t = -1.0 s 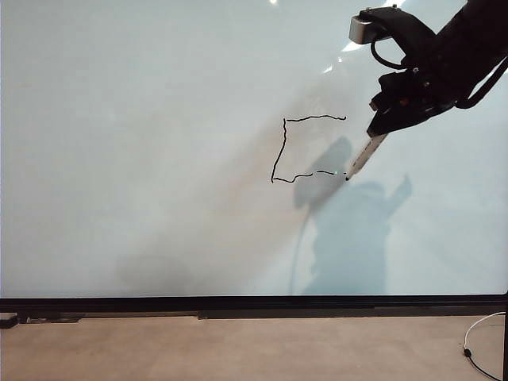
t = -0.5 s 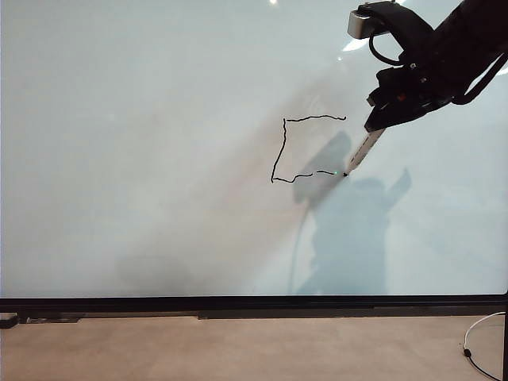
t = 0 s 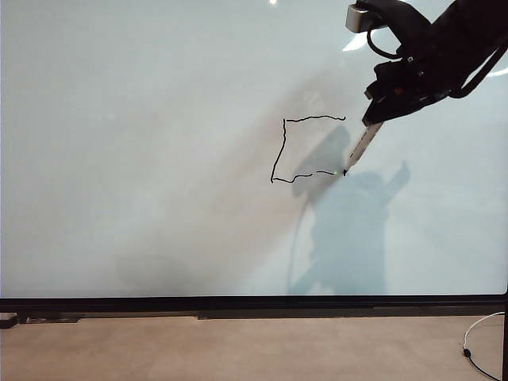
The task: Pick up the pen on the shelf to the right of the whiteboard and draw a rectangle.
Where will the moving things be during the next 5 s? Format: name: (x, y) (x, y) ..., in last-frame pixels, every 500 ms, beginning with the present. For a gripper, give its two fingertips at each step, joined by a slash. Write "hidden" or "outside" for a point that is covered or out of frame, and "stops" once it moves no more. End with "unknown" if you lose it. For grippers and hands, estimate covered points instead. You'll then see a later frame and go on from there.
white marker pen: (365, 139) (368, 123) (369, 108) (372, 90) (372, 78) (379, 73) (432, 61) (482, 84) (499, 115) (499, 145) (500, 161)
robot's right gripper: (368, 121)/(372, 119) (369, 103)/(373, 101) (371, 87)/(375, 86) (374, 66)/(378, 65) (374, 54)/(378, 52) (377, 50)/(381, 48) (429, 29)/(434, 28) (506, 41)/outside outside outside outside

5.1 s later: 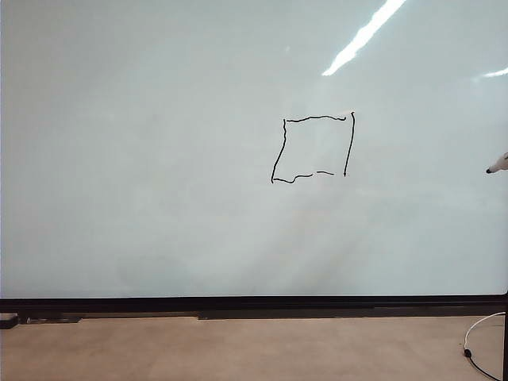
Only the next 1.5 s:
white marker pen: (500, 164) (504, 160) (505, 157) (506, 200)

